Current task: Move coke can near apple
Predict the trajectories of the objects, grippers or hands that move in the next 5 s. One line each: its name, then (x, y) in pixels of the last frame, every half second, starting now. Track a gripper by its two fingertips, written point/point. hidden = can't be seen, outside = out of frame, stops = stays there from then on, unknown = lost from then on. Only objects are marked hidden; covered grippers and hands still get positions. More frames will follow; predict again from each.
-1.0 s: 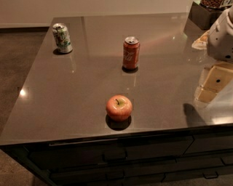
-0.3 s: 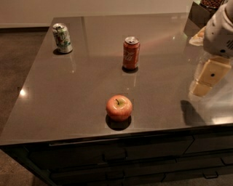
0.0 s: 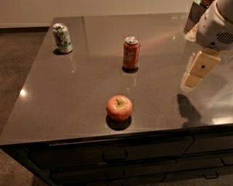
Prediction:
red coke can: (131, 53) (131, 53) (131, 53) (131, 53) (131, 53) (131, 54) (130, 54) (130, 53) (133, 51) (135, 62) (138, 74)
robot gripper: (186, 90)/(186, 38) (172, 78)/(179, 33) (160, 68)/(171, 30) (148, 63)/(162, 30) (138, 63)/(151, 34) (131, 63)/(142, 38) (127, 58)/(134, 41) (125, 54)/(129, 42) (127, 52)/(131, 39) (131, 64)/(133, 49) (135, 76)/(135, 58)

